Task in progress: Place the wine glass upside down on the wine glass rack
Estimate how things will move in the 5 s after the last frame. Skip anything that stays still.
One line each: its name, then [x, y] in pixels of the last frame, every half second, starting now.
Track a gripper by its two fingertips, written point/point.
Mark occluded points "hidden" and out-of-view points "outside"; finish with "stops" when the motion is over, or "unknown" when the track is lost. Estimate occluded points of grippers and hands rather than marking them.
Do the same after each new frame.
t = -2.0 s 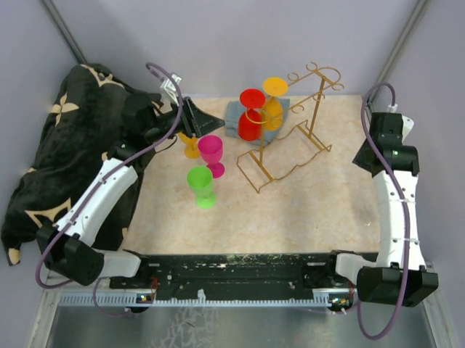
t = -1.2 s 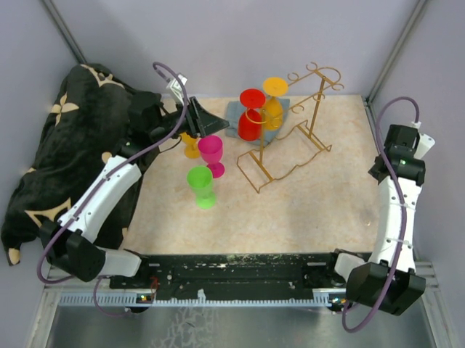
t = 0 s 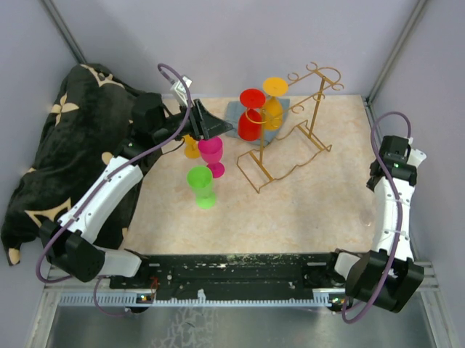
clear wine glass: [371, 206] [375, 204] [382, 189] [390, 137] [368, 76] [327, 32] [291, 49] [267, 64] [261, 65] [257, 67] [255, 68]
robot's left gripper: [226, 125]/[232, 126] [225, 125]/[232, 126] [225, 125]/[232, 126] [222, 112]/[230, 113] [224, 108]/[232, 109] [230, 100]/[236, 99] [220, 73]/[216, 71] [224, 71]/[211, 68] [221, 71]/[211, 69] [215, 68]/[215, 68] [215, 69]/[215, 69]
robot's right gripper: [380, 192]/[385, 197] [381, 194]/[382, 195] [385, 181]/[386, 181] [405, 124]/[406, 126] [393, 63]/[394, 64] [349, 31]/[349, 32] [317, 49]/[317, 49] [293, 63]/[292, 63] [287, 62]/[286, 62] [283, 66]/[282, 66] [284, 67]/[282, 67]

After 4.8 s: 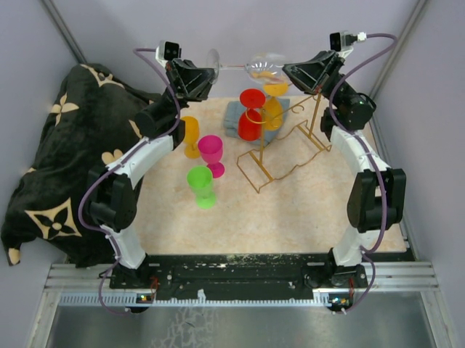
clear wine glass: [256, 67] [255, 69] [246, 66] [240, 89] [242, 117] [261, 138] [276, 139] [279, 133] [277, 131] [273, 131] [270, 133]
robot's left gripper: [214, 69]/[214, 69] [214, 71]/[214, 71] [206, 68]/[206, 68] [202, 87]/[202, 87] [220, 113]/[220, 113] [253, 143]/[253, 143] [275, 129]/[275, 129] [279, 126]/[279, 126] [278, 122]/[278, 122] [274, 120]/[274, 120] [268, 120]/[268, 120]
robot's right gripper: [283, 66]/[282, 66] [285, 68]/[280, 68] [298, 67]/[292, 67] [331, 63]/[328, 62] [329, 62]/[331, 62] [330, 69]/[333, 70] [333, 73]/[337, 74] [333, 76]/[337, 77] stops

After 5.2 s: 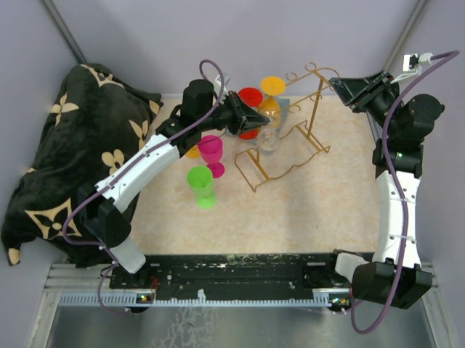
orange plastic wine glass: [189, 136] [189, 136] [189, 136] [189, 136] [189, 136] [189, 136] [189, 136] [188, 136] [184, 127] [185, 84] [204, 58]
robot's left gripper: [267, 120]/[268, 120] [265, 121]/[268, 118] [258, 121]/[263, 116] [232, 126]/[238, 121] [192, 107]/[202, 105] [193, 121]/[202, 121] [194, 126]/[202, 127] [199, 131]/[199, 131] [193, 127]/[193, 127] [195, 84]/[195, 84] [199, 51]/[199, 51]
robot's right gripper: [331, 78]/[335, 80] [331, 78]/[335, 80] [331, 78]/[335, 80] [330, 79]/[334, 80] [327, 80]/[331, 81] [327, 80]/[330, 82] [327, 80]/[330, 82] [326, 80]/[330, 82] [325, 81]/[329, 82] [322, 81]/[326, 83] [317, 82]/[321, 84]

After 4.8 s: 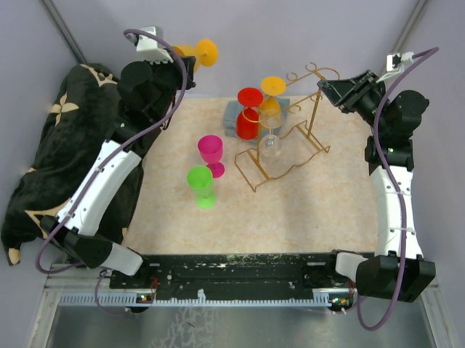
orange plastic wine glass: [190, 57] [225, 60] [237, 67] [239, 70] [233, 63] [232, 61] [231, 60] [231, 59] [229, 55] [255, 44] [297, 52]
robot's left gripper: [195, 58]/[195, 58] [209, 55]/[209, 55] [221, 73]/[221, 73] [208, 67]/[208, 67] [198, 58]/[198, 58] [198, 58]/[198, 58] [197, 57]/[197, 57] [198, 57]/[197, 57] [197, 52]/[178, 53] [179, 55]/[163, 55] [182, 73]/[170, 73]
robot's right gripper: [319, 82]/[323, 83] [313, 82]/[316, 83] [296, 81]/[298, 80] [299, 76]/[295, 74] [290, 73]/[281, 71] [282, 75]/[272, 72] [277, 73]/[269, 70] [269, 70]/[268, 69] [265, 70]/[264, 70] [283, 58]/[282, 58] [305, 67]/[305, 67]

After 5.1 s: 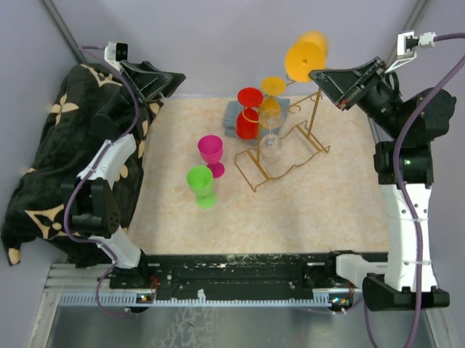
orange plastic wine glass: [307, 56] [330, 93] [320, 121] [310, 118] [301, 117] [295, 115] [292, 117] [292, 124] stops
robot's left gripper: [183, 74]/[171, 74] [183, 76]/[173, 77] [182, 77]/[172, 78] [181, 78]/[171, 80] [181, 79]/[171, 81] [181, 78]/[172, 80] [181, 79]/[172, 80] [181, 79]/[173, 81] [184, 81]/[180, 80] [186, 99]/[193, 96] [193, 130]/[204, 129]
robot's right gripper: [312, 70]/[312, 70] [329, 96]/[330, 96] [316, 121]/[316, 121] [311, 112]/[312, 113] [303, 112]/[303, 112] [299, 110]/[299, 111] [295, 110]/[295, 111] [294, 109]/[297, 115] [305, 115]/[308, 121] [307, 118]/[311, 123] [306, 120]/[310, 126]

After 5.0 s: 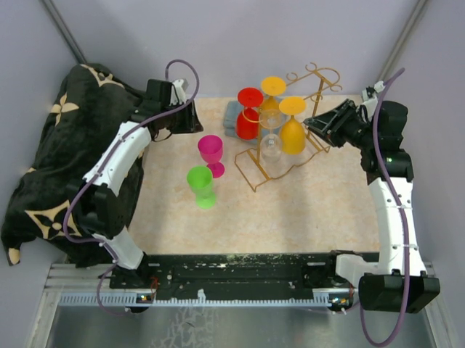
pink plastic wine glass: [211, 154] [211, 154] [209, 153] [202, 145] [190, 99] [204, 72] [214, 70] [206, 75] [200, 79] [204, 78] [206, 77]
robot's left gripper: [193, 130]/[203, 129] [197, 141]/[208, 142] [201, 150]/[202, 150] [194, 143]/[194, 143] [178, 99]/[178, 99] [181, 67]/[181, 67] [198, 59]/[198, 59] [201, 71]/[201, 71] [196, 74]/[196, 74] [202, 73]/[202, 73] [206, 73]/[206, 73]
robot's right gripper: [306, 120]/[310, 126] [306, 121]/[310, 126] [306, 121]/[310, 126] [306, 121]/[310, 126] [306, 120]/[310, 125] [306, 117]/[309, 122] [305, 115]/[308, 119] [300, 102]/[302, 104] [288, 93]/[286, 92] [274, 92]/[267, 89] [263, 82]/[255, 80]

